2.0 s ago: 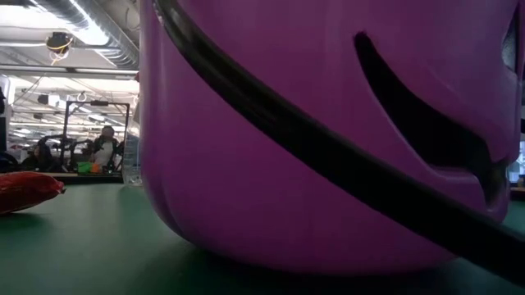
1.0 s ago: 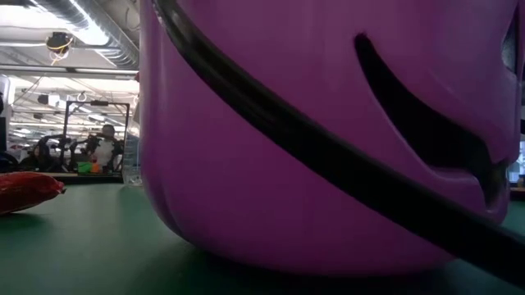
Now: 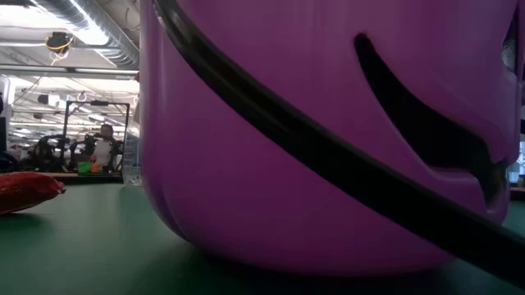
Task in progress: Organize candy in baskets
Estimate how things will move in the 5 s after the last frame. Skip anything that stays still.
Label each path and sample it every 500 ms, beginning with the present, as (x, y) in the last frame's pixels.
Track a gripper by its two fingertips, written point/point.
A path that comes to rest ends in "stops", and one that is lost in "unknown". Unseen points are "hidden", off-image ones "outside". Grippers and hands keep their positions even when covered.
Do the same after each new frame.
red candy packet: (23, 192) (23, 192) (23, 192) (23, 192) (32, 183) (43, 171) (54, 160) hidden hidden hidden hidden
left gripper: outside outside (101, 121)/(110, 93) (52, 149)/(90, 116) (45, 159)/(87, 129) (53, 164)/(90, 139) (61, 169)/(92, 149) outside outside outside outside

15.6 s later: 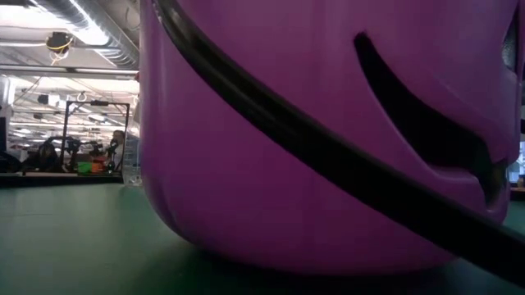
yellow candy packet: hidden hidden hidden hidden hidden hidden (70, 81) (141, 31) hidden hidden hidden
left gripper: outside (123, 55)/(141, 43) outside outside outside outside (80, 66)/(97, 59) outside outside outside outside

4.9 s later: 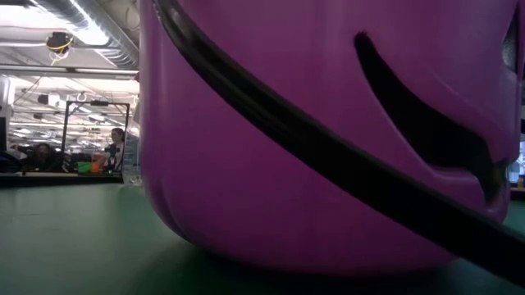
purple pumpkin bucket: (330, 123) (330, 123) (330, 123) (330, 123) (330, 123) (329, 123) (327, 124) (319, 123) (317, 123) stops

